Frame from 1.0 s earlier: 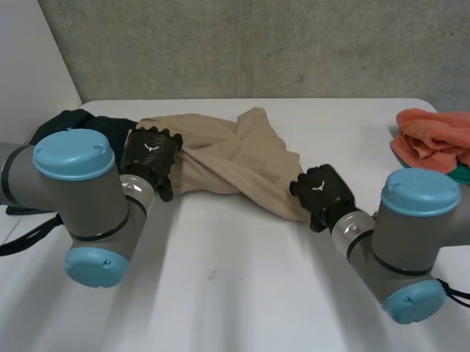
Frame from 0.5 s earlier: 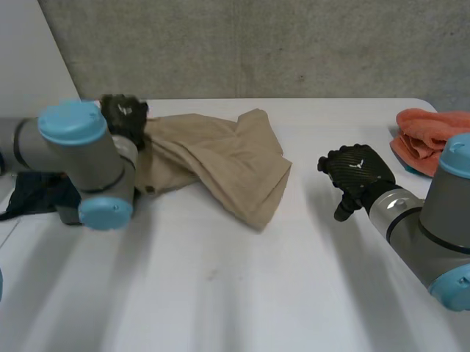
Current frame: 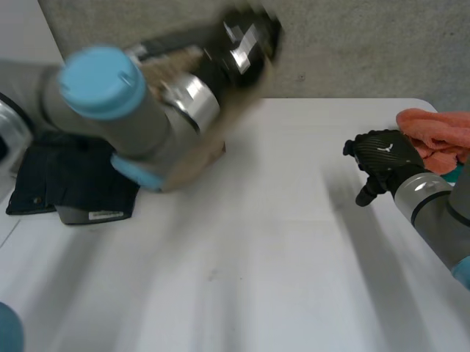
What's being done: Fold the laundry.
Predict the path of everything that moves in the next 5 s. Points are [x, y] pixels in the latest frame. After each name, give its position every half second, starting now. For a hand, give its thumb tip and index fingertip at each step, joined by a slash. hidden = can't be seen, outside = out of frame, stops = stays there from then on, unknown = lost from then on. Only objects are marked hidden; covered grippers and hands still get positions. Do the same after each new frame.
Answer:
khaki shorts: [197, 117] [232, 204] [235, 201] [248, 192] [270, 178] [272, 66] [270, 121] [268, 176] [270, 156] [271, 118] [256, 84]
left black-gloved robot hand: [263, 66]/[278, 48] [232, 179]/[262, 110] [189, 288]/[210, 224] [183, 202]/[194, 177] [166, 126]/[177, 107] [151, 32]/[162, 13] [165, 114]/[181, 78] [179, 195]/[200, 142] [171, 150]/[190, 109] [158, 74]/[172, 52] outside
right black-gloved robot hand: [361, 202]/[347, 150] [349, 208]/[316, 155] [328, 200]/[289, 176] [336, 170]/[319, 150] [354, 135]/[343, 116] [352, 59]/[344, 38] [361, 135]/[342, 102] [369, 211]/[340, 167] [385, 165]/[363, 133] [403, 90]/[391, 75] [390, 57]/[380, 43]

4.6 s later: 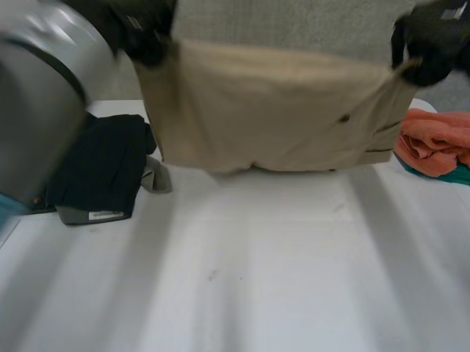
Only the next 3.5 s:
khaki shorts: [272, 110] [252, 78] [231, 45] [246, 118] [261, 191] [273, 249] [272, 244] [273, 236]
left black-gloved robot hand: [156, 59]/[169, 40] outside outside outside outside [204, 189]/[229, 148] [173, 206]/[186, 177] [162, 300]/[199, 233]
right black-gloved robot hand: [407, 75]/[397, 63] [386, 52]/[376, 37] [366, 30]/[355, 12] [371, 120]/[360, 107] [377, 210]/[365, 202] [381, 282]/[368, 279] [378, 276]/[366, 272] [373, 250]/[362, 240]

